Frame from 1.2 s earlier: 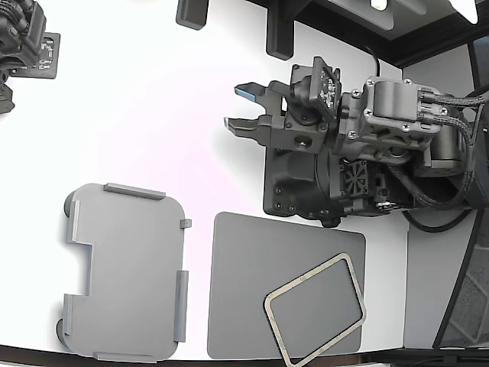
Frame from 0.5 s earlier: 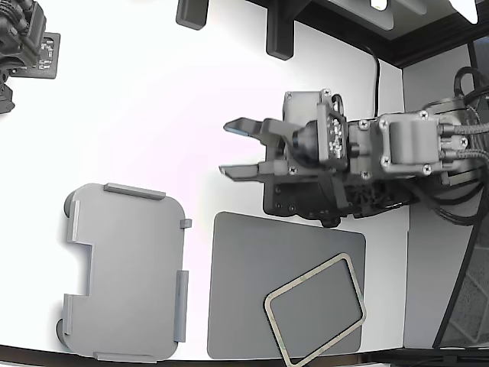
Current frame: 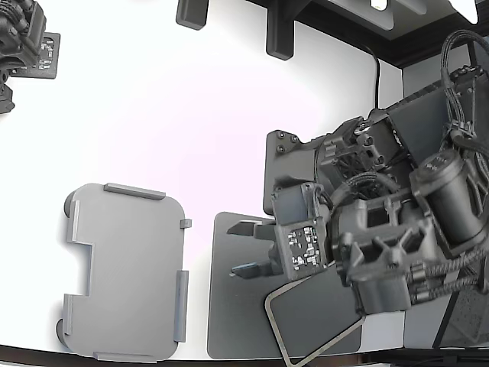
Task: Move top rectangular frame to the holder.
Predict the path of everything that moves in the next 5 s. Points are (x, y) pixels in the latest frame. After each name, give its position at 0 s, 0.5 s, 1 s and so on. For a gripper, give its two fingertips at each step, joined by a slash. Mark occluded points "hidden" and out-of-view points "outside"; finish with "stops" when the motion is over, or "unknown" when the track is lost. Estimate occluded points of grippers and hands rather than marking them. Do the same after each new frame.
beige rectangular frame: (316, 309) (316, 309) (316, 309) (316, 309) (316, 309) (315, 317) (281, 325) (201, 304) (148, 274) (131, 275) (130, 273)
right gripper: (228, 232)/(231, 273) (280, 268)/(290, 301) (284, 276)/(296, 303) (285, 278)/(296, 300) (283, 279)/(293, 296) (285, 283)/(290, 293) (274, 279)/(275, 285) (230, 255)/(230, 262) (190, 239)/(188, 244) (174, 244)/(171, 248) (172, 243)/(170, 248)

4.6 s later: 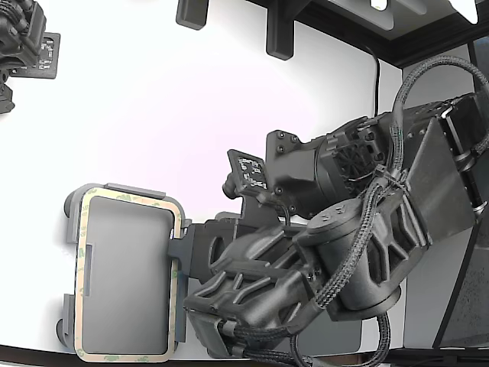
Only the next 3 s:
right gripper: (170, 245)/(168, 249) (173, 243)/(171, 247) (174, 244)/(172, 248) (172, 241)/(169, 245) (191, 195)/(187, 209) (216, 139)/(209, 164) (235, 93)/(227, 128)

